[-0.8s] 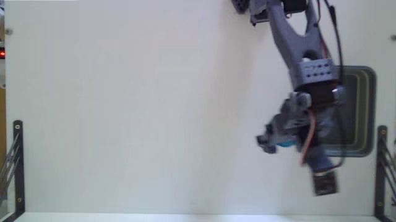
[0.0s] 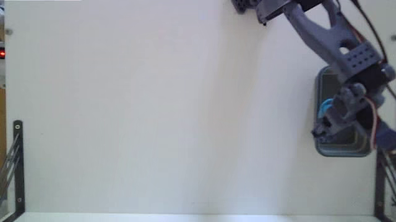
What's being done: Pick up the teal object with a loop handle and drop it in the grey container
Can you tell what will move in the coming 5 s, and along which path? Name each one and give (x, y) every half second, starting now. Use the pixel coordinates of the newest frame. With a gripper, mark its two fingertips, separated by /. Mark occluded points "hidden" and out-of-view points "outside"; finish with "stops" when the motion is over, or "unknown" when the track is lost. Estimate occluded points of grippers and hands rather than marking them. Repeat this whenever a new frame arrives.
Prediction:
teal object with loop handle: (335, 115) (340, 111) (342, 112) (348, 103) stops
gripper: (354, 127)/(335, 100) (363, 122)/(342, 96) (366, 120)/(328, 74) (366, 120)/(328, 74) (366, 120)/(328, 74) (366, 120)/(328, 74) (348, 122)/(316, 72) (322, 118)/(299, 66) (296, 109)/(282, 56) (276, 99)/(271, 47) (267, 93)/(266, 42)

